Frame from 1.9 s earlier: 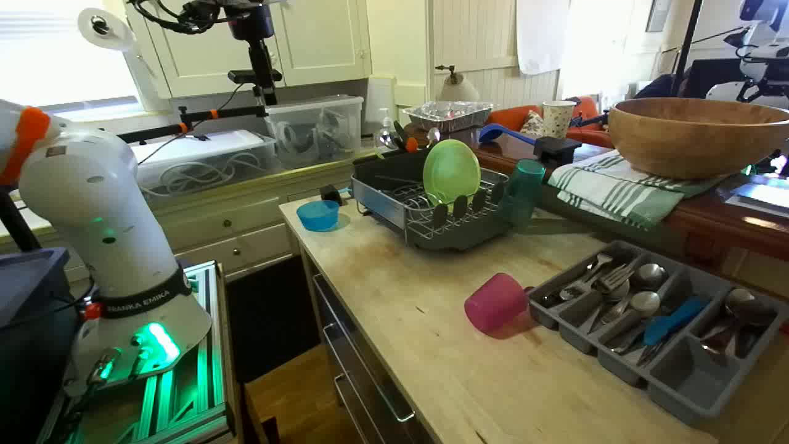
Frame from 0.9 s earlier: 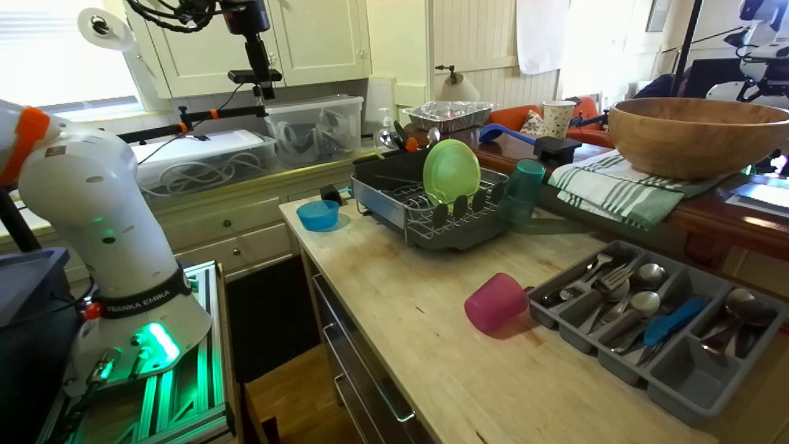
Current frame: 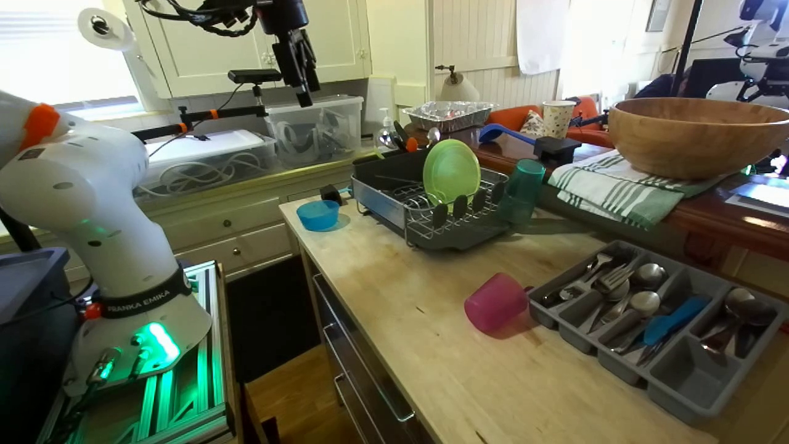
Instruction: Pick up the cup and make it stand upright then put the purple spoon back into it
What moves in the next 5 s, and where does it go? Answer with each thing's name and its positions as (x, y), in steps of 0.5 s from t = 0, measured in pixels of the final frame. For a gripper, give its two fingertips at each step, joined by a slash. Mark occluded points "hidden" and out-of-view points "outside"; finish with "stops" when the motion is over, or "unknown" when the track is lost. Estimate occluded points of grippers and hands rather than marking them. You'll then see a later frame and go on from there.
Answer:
gripper: (309, 107)/(317, 93) (315, 112)/(323, 97) (328, 116)/(339, 102) (390, 146)/(400, 127) (426, 182)/(433, 162) (449, 211)/(457, 188) (456, 215)/(463, 193) (481, 247)/(483, 225) (498, 275)/(497, 253) (500, 287)/(500, 269) (507, 290)/(509, 273)

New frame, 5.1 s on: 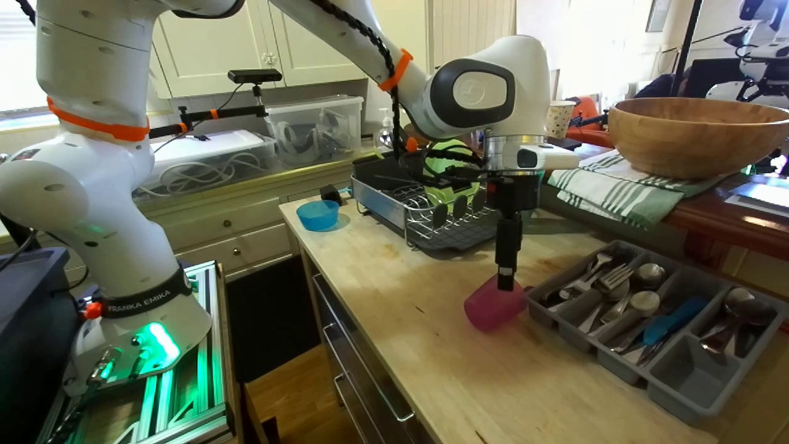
pink plastic cup: (496, 302) (496, 302) (496, 302) (495, 302) (486, 295) (489, 277) (492, 268) (482, 265) (466, 266) (457, 267) (465, 261)
purple plastic spoon: (509, 297) (509, 297) (509, 297) (509, 297) (507, 294) (514, 283) (525, 268) (526, 267) (523, 275) stops
gripper: (507, 290)/(510, 273) (506, 292)/(511, 275) (506, 296)/(512, 277) (503, 300)/(509, 284) (505, 298)/(507, 293) (505, 285)/(506, 283) (509, 271)/(509, 269) (498, 263)/(498, 262) (481, 261)/(481, 260) (465, 267)/(465, 265) (471, 263)/(470, 262)

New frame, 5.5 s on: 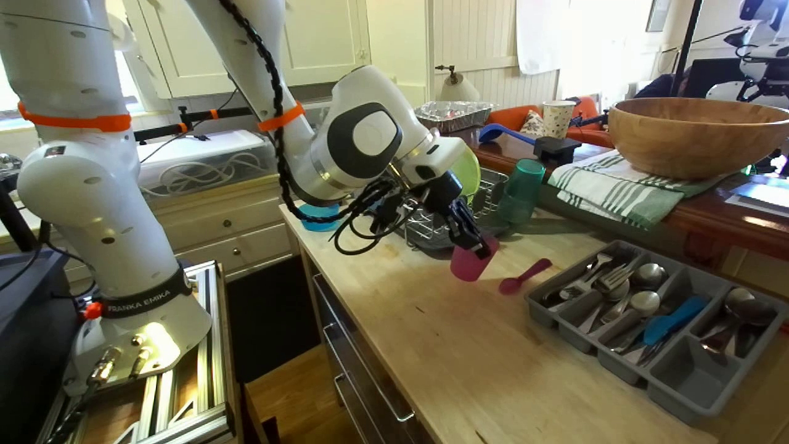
gripper: (485, 255)/(485, 253) (500, 249)/(499, 247) (481, 259)/(481, 257) (473, 261)/(472, 259) (470, 277)/(468, 266) (466, 270)/(463, 244) (471, 261)/(470, 232) (483, 245)/(481, 214) (507, 240)/(505, 208) (515, 228)/(510, 200) (517, 230)/(511, 202)

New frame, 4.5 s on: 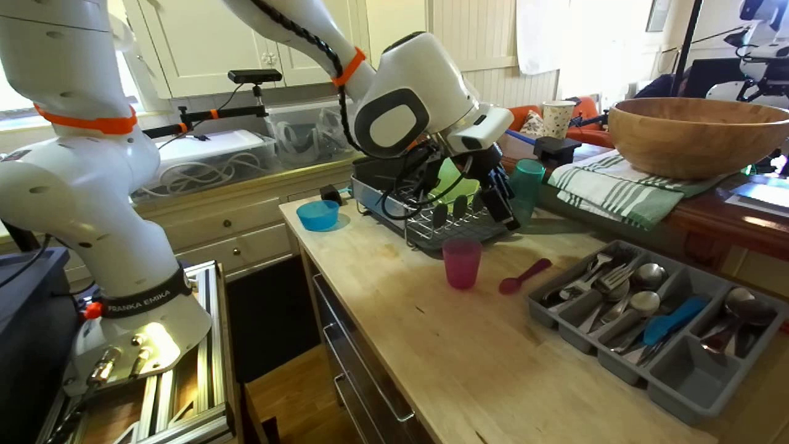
gripper: (515, 227)/(510, 200) (517, 230)/(511, 203) (530, 235)/(520, 210) (536, 243)/(519, 221) (541, 255)/(519, 235) (543, 268)/(518, 248) (542, 278)/(517, 256) (537, 279)/(521, 264) (536, 281)/(522, 268) (532, 275)/(528, 271) (541, 267)/(536, 263)

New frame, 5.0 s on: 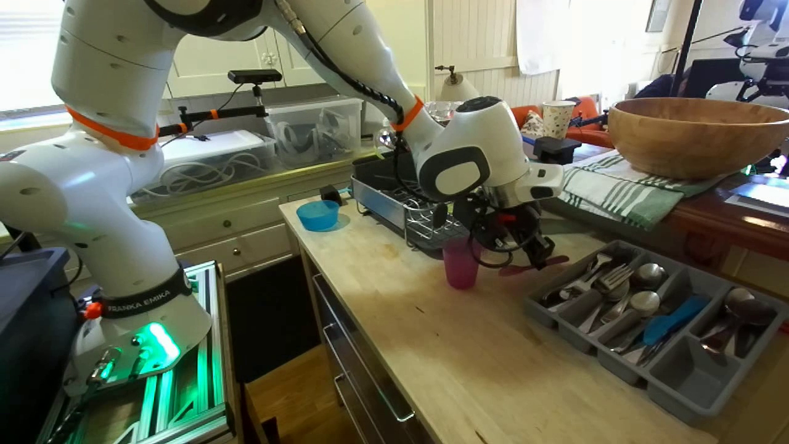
purple plastic spoon: (533, 265) (540, 239) (527, 217) (515, 209) (506, 210) (497, 211) (488, 212) (480, 215) (472, 222) stops
gripper: (541, 267)/(536, 263) (549, 239)/(544, 236) (538, 212)/(532, 210) (523, 207)/(516, 205) (514, 209)/(506, 209) (503, 209)/(494, 210) (492, 214)/(484, 216) (484, 216)/(476, 218) (474, 224)/(466, 227) stops

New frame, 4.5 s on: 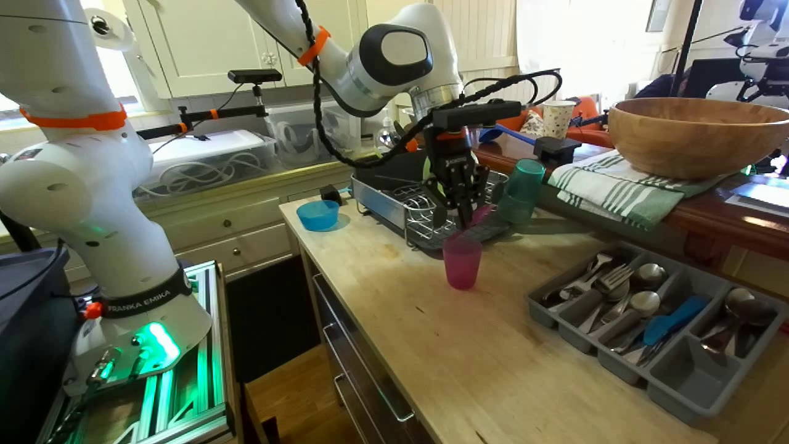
purple plastic spoon: (470, 223) (471, 224) (472, 226) (473, 227) (473, 233) (472, 237) (472, 238) (470, 251) stops
gripper: (471, 226)/(464, 228) (470, 226)/(463, 228) (472, 227)/(465, 230) (475, 230)/(469, 233) (476, 233)/(470, 236) (476, 237)/(470, 240) (475, 239)/(469, 242) (477, 238)/(465, 244) (484, 228)/(453, 244) (486, 222)/(453, 240) (486, 216)/(448, 233)

